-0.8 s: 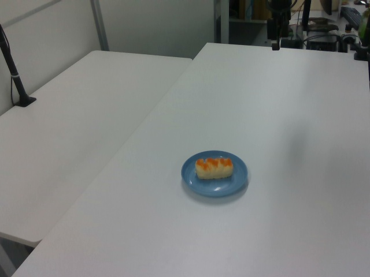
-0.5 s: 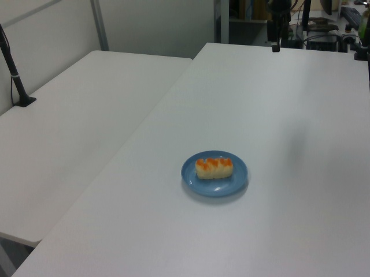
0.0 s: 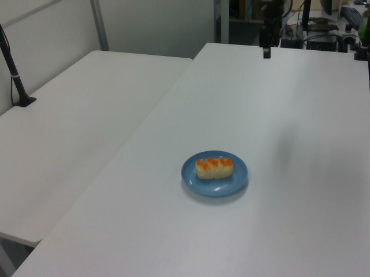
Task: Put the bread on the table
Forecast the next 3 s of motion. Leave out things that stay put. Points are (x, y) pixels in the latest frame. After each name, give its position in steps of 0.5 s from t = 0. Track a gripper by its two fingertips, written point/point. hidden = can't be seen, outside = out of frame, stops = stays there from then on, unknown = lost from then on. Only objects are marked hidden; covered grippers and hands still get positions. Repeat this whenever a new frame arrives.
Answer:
bread with orange top: (214, 168) (214, 168) (214, 168) (210, 162) (229, 130) (270, 91) (286, 96)
gripper: (274, 47)/(266, 59) (238, 106)/(231, 121) (226, 157)/(219, 176) (220, 166)/(217, 174) (225, 128)/(222, 133) (286, 87)/(286, 91) (296, 104)/(296, 109)

